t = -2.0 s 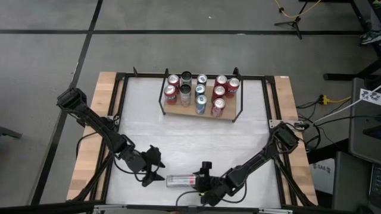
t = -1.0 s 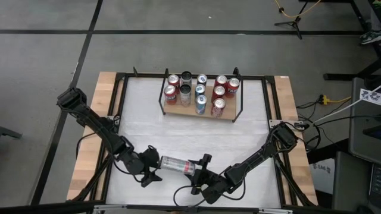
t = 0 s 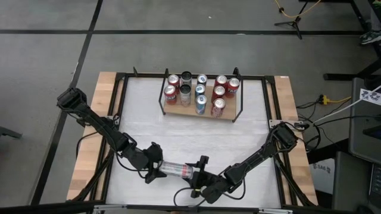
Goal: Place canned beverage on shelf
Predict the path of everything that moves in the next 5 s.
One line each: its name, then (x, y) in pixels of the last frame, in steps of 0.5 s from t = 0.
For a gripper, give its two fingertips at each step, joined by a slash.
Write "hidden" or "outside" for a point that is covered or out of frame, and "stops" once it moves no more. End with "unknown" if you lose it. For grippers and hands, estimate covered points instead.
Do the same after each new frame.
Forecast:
silver can with black lid: (176, 170) (176, 170) (176, 170) (176, 171) (163, 154) (142, 147) (135, 154) stops
robot's left gripper: (166, 164)/(167, 175) (169, 166)/(169, 176) (169, 167)/(168, 176) (169, 168)/(168, 177) (158, 149)/(159, 159) (130, 138)/(131, 148) (129, 151)/(127, 162) (130, 152)/(128, 164) (131, 151)/(129, 164) (132, 150)/(130, 162) (139, 150)/(137, 162)
robot's right gripper: (182, 175)/(185, 164) (182, 175)/(185, 164) (180, 177)/(184, 164) (181, 179)/(184, 162) (189, 181)/(189, 164) stops

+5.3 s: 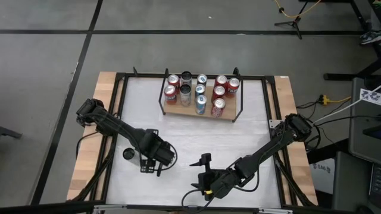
silver can with black lid: (133, 156) (133, 156) hidden hidden (133, 156) (136, 156) (143, 155) (144, 155) (145, 155) (149, 156) (152, 156)
robot's left gripper: (151, 147)/(149, 160) (150, 150)/(149, 163) (132, 166)/(131, 175) (118, 173)/(119, 179) (117, 161)/(118, 166) (126, 157)/(128, 161) (137, 160)/(139, 164) (145, 165)/(146, 169) (133, 153)/(135, 157) (142, 160)/(143, 164) (154, 165)/(155, 169)

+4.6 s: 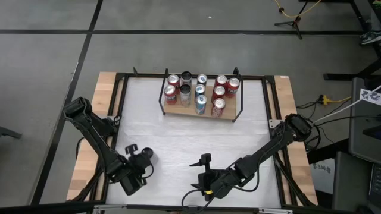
robot's left gripper: (144, 161)/(145, 165) (156, 167)/(157, 171) (154, 174)/(154, 178) (140, 154)/(141, 158) (146, 156)/(147, 160) (144, 158)/(145, 162) (143, 157)/(144, 162) (142, 154)/(144, 166) (139, 158)/(143, 173) (141, 158)/(151, 169) (138, 163)/(146, 175)

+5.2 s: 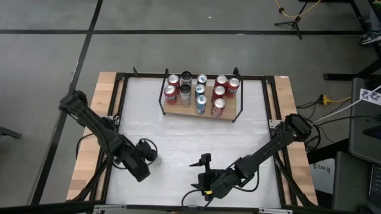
silver can with black lid: (154, 158) (154, 158) (154, 158) (154, 158) (154, 158) (154, 157) (158, 155) (174, 139) (182, 112) (183, 108) (184, 104)
robot's left gripper: (138, 161)/(145, 173) (145, 145)/(152, 157) (151, 148)/(153, 163) (152, 148)/(153, 163) (152, 150)/(154, 165) (153, 151)/(154, 163) (156, 151)/(157, 161) (172, 133)/(174, 143) (177, 102)/(180, 110) (182, 99)/(185, 107) (183, 97)/(187, 105)
robot's right gripper: (191, 184)/(190, 166) (191, 184)/(190, 166) (191, 184)/(190, 166) (191, 184)/(190, 166) (191, 184)/(190, 166) (191, 184)/(191, 166) (214, 173)/(211, 153) (238, 155)/(234, 135) (248, 146)/(243, 128) (252, 142)/(247, 125) (251, 142)/(247, 126)

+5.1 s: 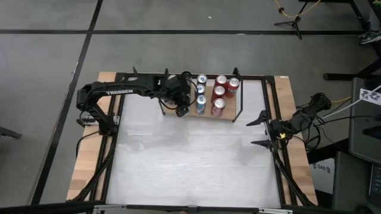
robot's left gripper: (184, 97)/(188, 105) (183, 94)/(187, 102) (183, 93)/(188, 102) (182, 92)/(187, 101) (182, 91)/(187, 101) (182, 91)/(187, 100) (182, 91)/(187, 100) (167, 84)/(171, 95) (144, 103)/(144, 114) (149, 108)/(149, 120) (149, 107)/(149, 119)
robot's right gripper: (251, 143)/(247, 127) (251, 143)/(247, 127) (251, 143)/(247, 127) (251, 143)/(247, 127) (251, 143)/(247, 127) (251, 143)/(247, 127) (251, 143)/(247, 127) (250, 143)/(246, 127) (247, 132)/(247, 117) (247, 127)/(249, 113) (246, 128)/(248, 114)

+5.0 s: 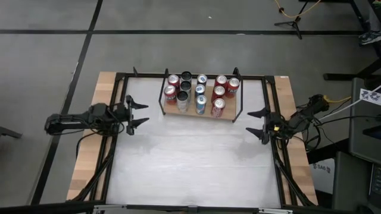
robot's right gripper: (246, 128)/(248, 114) (243, 131)/(244, 117) (243, 132)/(244, 117) (242, 135)/(242, 119) (239, 129)/(239, 114) stops

